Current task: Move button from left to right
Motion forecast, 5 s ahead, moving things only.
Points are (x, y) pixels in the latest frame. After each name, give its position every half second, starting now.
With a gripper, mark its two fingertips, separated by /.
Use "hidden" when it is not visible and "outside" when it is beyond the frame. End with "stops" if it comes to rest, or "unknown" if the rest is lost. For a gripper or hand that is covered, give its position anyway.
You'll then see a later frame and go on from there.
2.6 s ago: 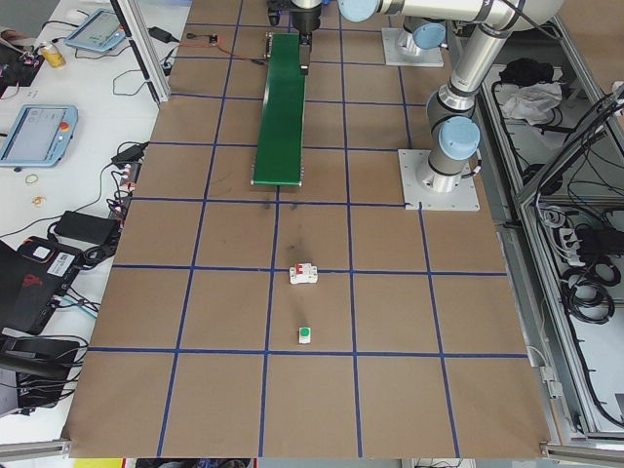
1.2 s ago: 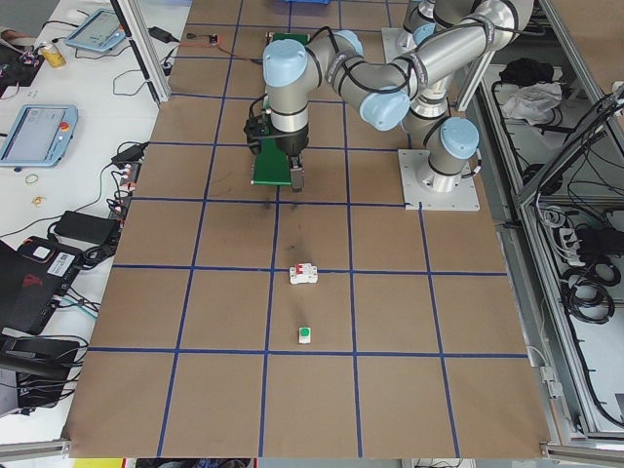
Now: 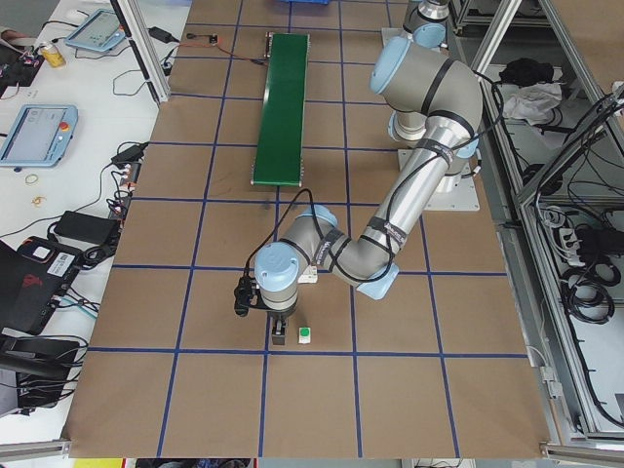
white switch with green button: (304, 335) (304, 335) (304, 335) (304, 335) (304, 335) (304, 335) (300, 324) (293, 306) (285, 287) (271, 229) (268, 184)
robot gripper: (279, 343)/(280, 329) (283, 349)/(286, 334) (288, 354)/(292, 340) (291, 356)/(296, 341) (294, 355)/(300, 338) (295, 353)/(301, 337) (293, 339)/(298, 324) (288, 318)/(292, 305) (283, 297)/(286, 285) (271, 236)/(271, 226) (269, 189)/(267, 180)

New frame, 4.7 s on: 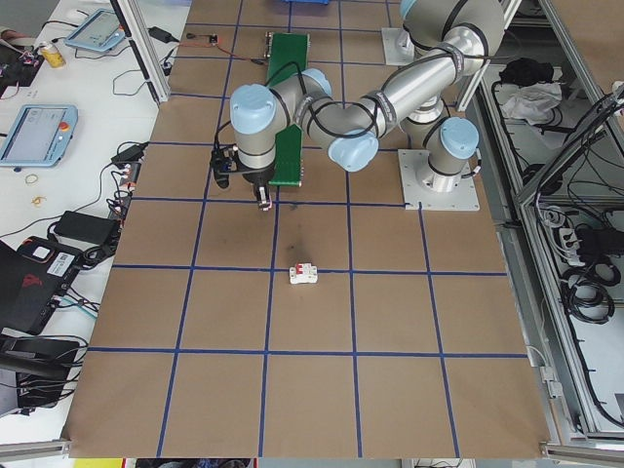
white switch with green button: (265, 204) (270, 174) (274, 145) (277, 129) (276, 148) (276, 161) (278, 162) (279, 164) hidden hidden hidden
robot gripper: (265, 210)/(265, 200) (271, 179)/(268, 171) (277, 148)/(271, 141) (282, 132)/(273, 127) (282, 148)/(271, 145) (283, 159)/(270, 159) (285, 161)/(272, 160) (287, 162)/(273, 162) (289, 161)/(274, 160) (292, 159)/(277, 155) (295, 156)/(279, 149)

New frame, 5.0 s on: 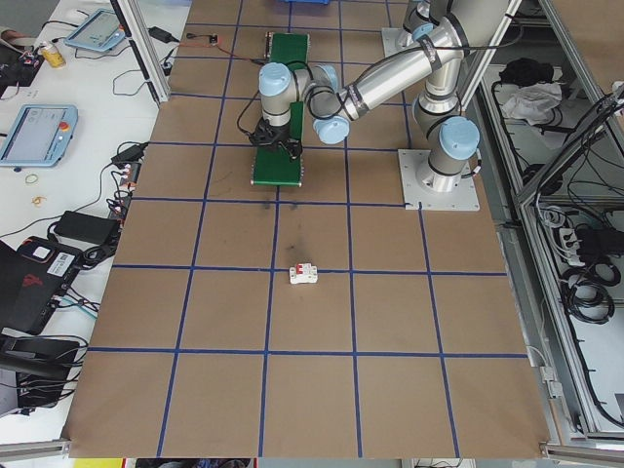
white switch with green button: hidden hidden (286, 100) (286, 91) (288, 81) (289, 71) (290, 61) hidden hidden hidden hidden
robot gripper: (295, 156)/(279, 149) (286, 118)/(275, 109) (276, 79)/(271, 70) (282, 47)/(279, 39) (284, 41)/(282, 34) (285, 46)/(285, 38) (287, 56)/(286, 47) (285, 48)/(284, 40) (283, 40)/(282, 32) (281, 33)/(281, 26) (281, 32)/(280, 26)

